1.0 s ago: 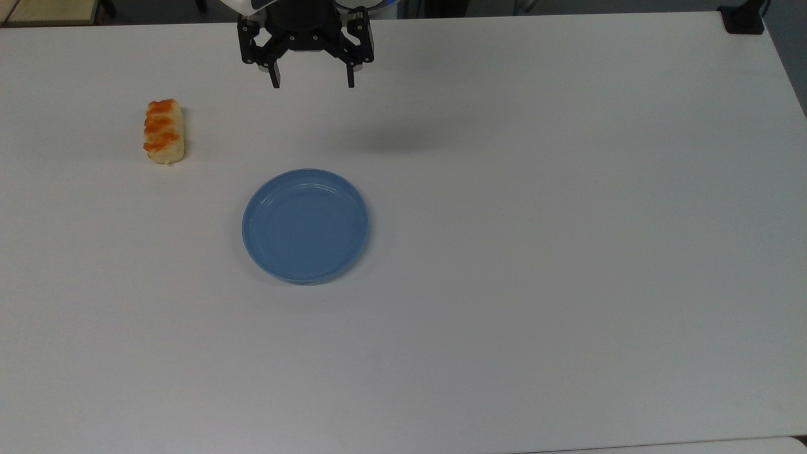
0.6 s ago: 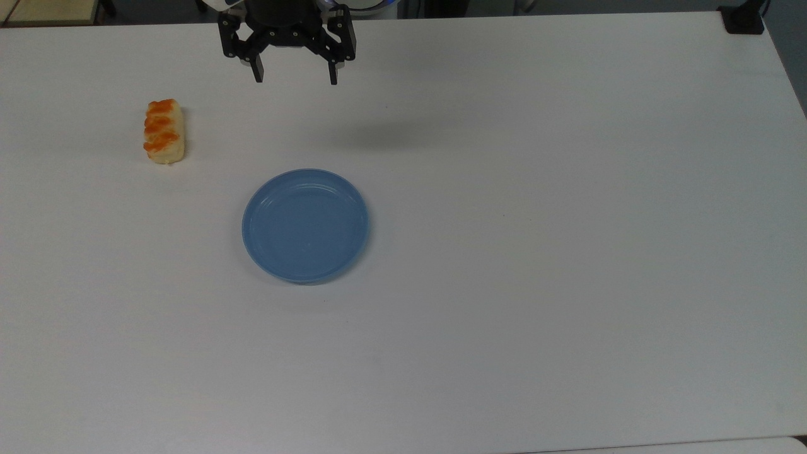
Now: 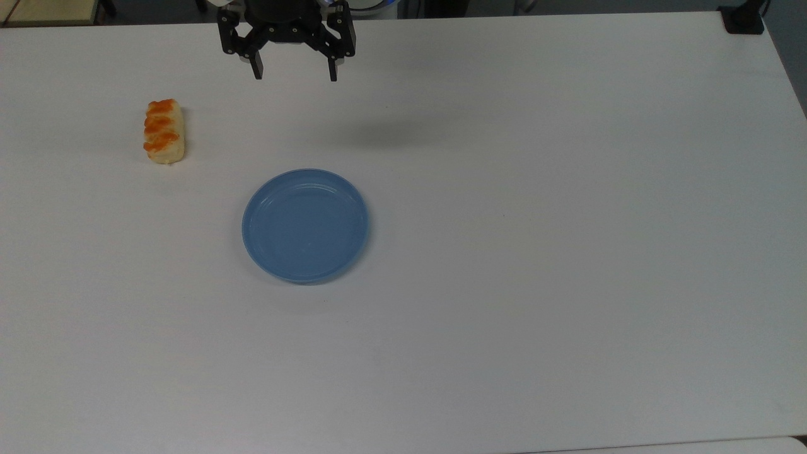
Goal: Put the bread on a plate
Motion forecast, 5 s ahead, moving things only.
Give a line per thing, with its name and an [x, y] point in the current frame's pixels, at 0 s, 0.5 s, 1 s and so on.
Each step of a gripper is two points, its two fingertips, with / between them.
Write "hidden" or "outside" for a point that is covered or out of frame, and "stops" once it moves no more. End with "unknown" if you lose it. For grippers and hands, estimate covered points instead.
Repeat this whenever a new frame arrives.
golden bread roll: [164, 131] [164, 131] [164, 131] [164, 131] [163, 132] [162, 138] [161, 149] [260, 187] [302, 226] [303, 239] [303, 240]
gripper: [261, 72]/[329, 74] [218, 68]/[285, 68] [169, 110]/[228, 114] [144, 130]/[200, 132] [141, 139]/[193, 139] [150, 144]/[171, 144] [156, 158]/[171, 158] [254, 196]/[275, 196] [285, 227]/[319, 227] [274, 226]/[332, 226] [254, 119]/[319, 121]

